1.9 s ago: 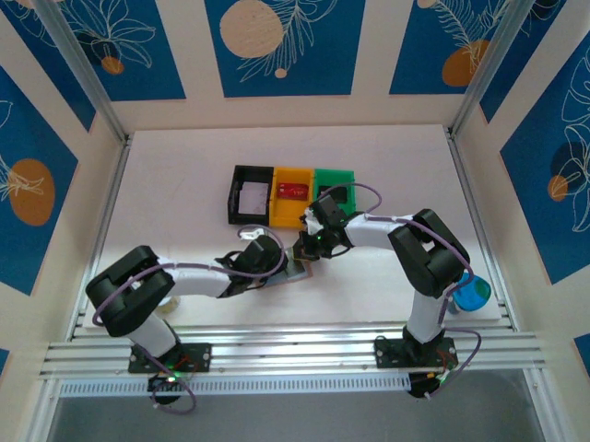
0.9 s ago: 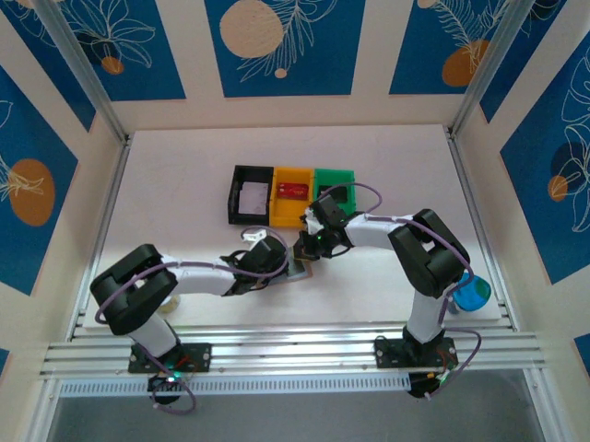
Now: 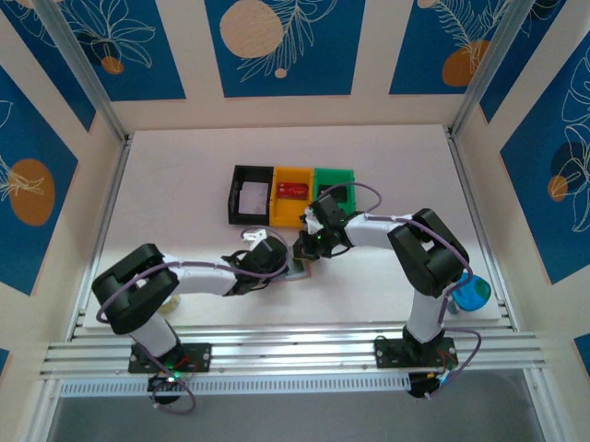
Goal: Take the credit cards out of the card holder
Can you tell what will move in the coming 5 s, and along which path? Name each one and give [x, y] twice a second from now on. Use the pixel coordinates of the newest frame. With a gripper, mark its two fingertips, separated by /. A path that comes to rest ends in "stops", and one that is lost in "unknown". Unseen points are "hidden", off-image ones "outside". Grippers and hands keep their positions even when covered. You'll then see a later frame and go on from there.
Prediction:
black credit card: [292, 263] [291, 263] [289, 262] [289, 262] [289, 262] [289, 262] [289, 262] [285, 262] [279, 261] [271, 259] [270, 267]
robot's left gripper: [281, 260]/[281, 259] [279, 256]/[279, 256] [285, 257]/[285, 257] [281, 259]/[284, 258] [278, 261]/[282, 260] [277, 261]/[281, 259] [278, 259]/[278, 258] [276, 258]/[276, 258] [271, 256]/[271, 256] [265, 253]/[265, 253] [264, 256]/[264, 256]

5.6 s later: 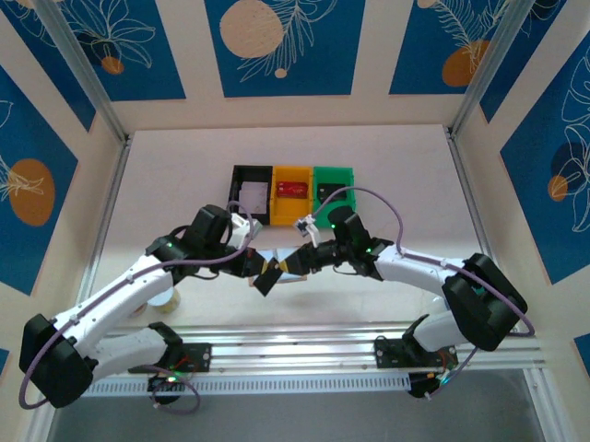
black credit card: [268, 277] [267, 282] [266, 282] [266, 279] [266, 277] [266, 275] [269, 268] [277, 253] [277, 252] [288, 242] [286, 268]
robot's left gripper: [265, 266]/[265, 266] [267, 269]/[267, 269] [266, 269]/[266, 269] [257, 267]/[265, 271] [258, 279]/[262, 282] [266, 290]/[266, 290] [260, 266]/[260, 266] [273, 257]/[273, 257] [274, 256]/[274, 256] [262, 252]/[272, 256] [265, 265]/[277, 275]
robot's right gripper: [280, 266]/[285, 261] [275, 277]/[278, 272] [276, 279]/[276, 278] [274, 276]/[274, 276] [278, 286]/[278, 286] [280, 282]/[280, 280] [301, 268]/[305, 262] [287, 265]/[292, 259] [281, 256]/[283, 253] [291, 246]/[291, 245] [294, 280]/[294, 279]

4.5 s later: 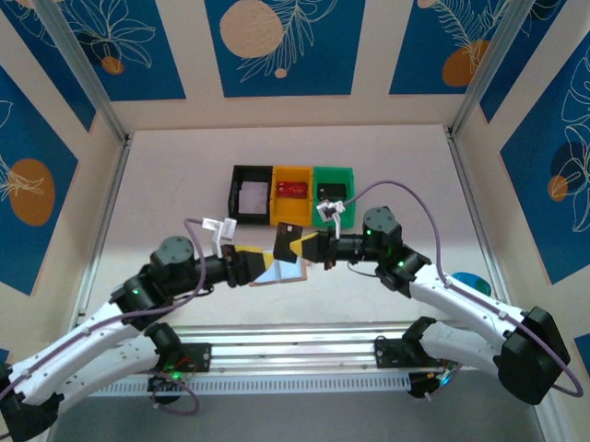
black credit card: [288, 242] [286, 268] [285, 288] [284, 287] [277, 269] [277, 246] [282, 243] [294, 231] [332, 194] stops
robot's left gripper: [262, 252]/[272, 256] [265, 266]/[277, 275] [274, 272]/[280, 278] [278, 280]/[278, 280] [270, 267]/[270, 267] [270, 242]/[270, 242] [274, 244]/[274, 244] [261, 239]/[274, 241] [198, 216]/[233, 219] [181, 220]/[219, 220] [180, 220]/[219, 221]
robot's right gripper: [291, 246]/[291, 246] [294, 280]/[294, 280] [290, 288]/[290, 288] [288, 287]/[288, 287] [303, 269]/[306, 262] [295, 275]/[300, 266] [289, 250]/[293, 245] [308, 226]/[308, 225] [341, 199]/[341, 199] [332, 187]/[333, 187] [333, 184]/[333, 184]

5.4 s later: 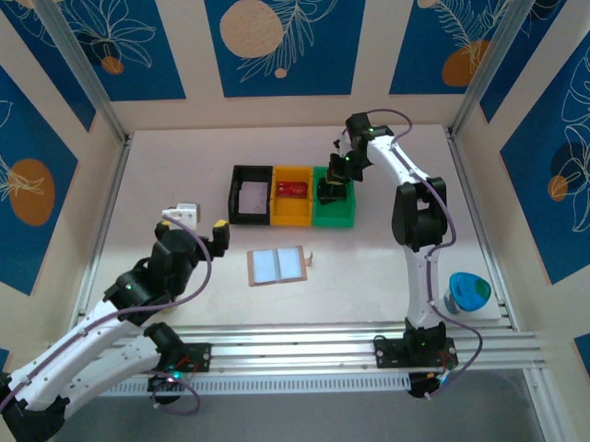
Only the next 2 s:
robot's left gripper: [180, 220]/[219, 222] [180, 220]/[219, 222] [174, 221]/[212, 220] [156, 226]/[191, 222] [171, 217]/[203, 217]
robot's right gripper: [329, 182]/[329, 182] [323, 177]/[335, 179] [325, 138]/[358, 135] [375, 212]/[406, 213] [377, 209]/[407, 211]

